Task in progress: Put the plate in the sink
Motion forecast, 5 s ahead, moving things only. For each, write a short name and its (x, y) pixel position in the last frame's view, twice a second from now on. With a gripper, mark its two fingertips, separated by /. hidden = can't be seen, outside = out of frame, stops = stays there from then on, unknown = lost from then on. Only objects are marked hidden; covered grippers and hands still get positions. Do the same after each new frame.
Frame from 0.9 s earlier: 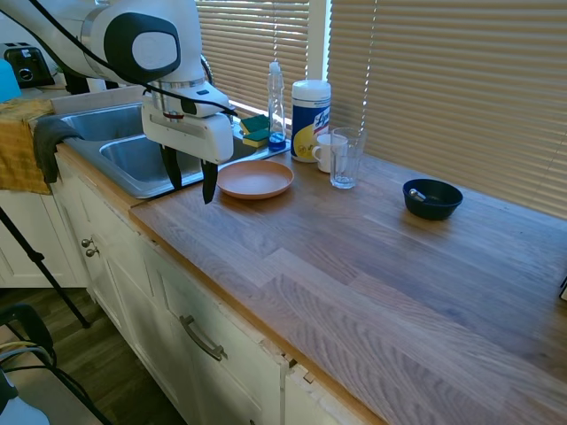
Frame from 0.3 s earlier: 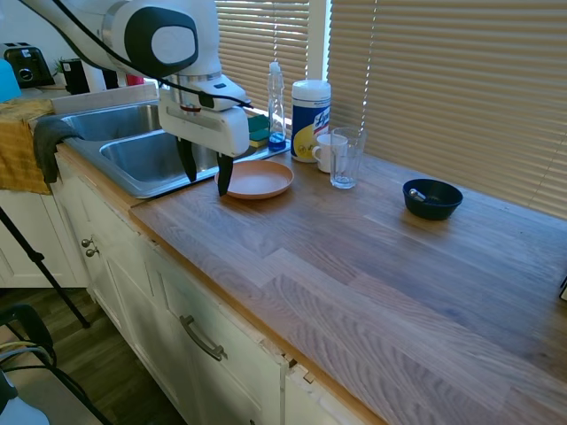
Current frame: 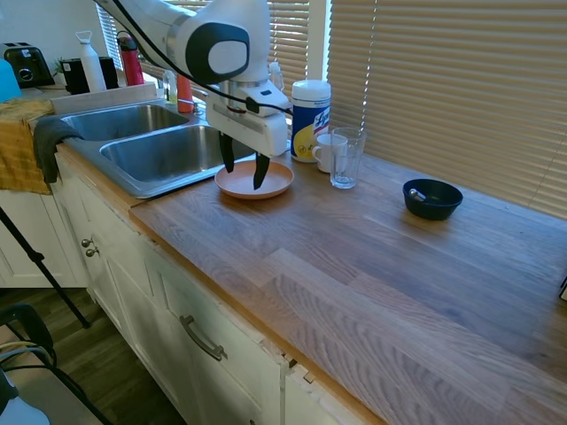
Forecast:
orange plate: (254, 179) (254, 179) (254, 179) (254, 177) (254, 175) (253, 171) (242, 146) (219, 143) (195, 144) (176, 145) hidden
gripper: (256, 184)/(231, 170) (282, 193)/(261, 175) (289, 193)/(268, 175) (285, 192)/(270, 179) (281, 189)/(275, 182) (277, 184)/(277, 184) (271, 158)/(271, 158) (225, 123)/(225, 123) (213, 126)/(213, 126) (198, 149)/(198, 149) (194, 174)/(194, 174)

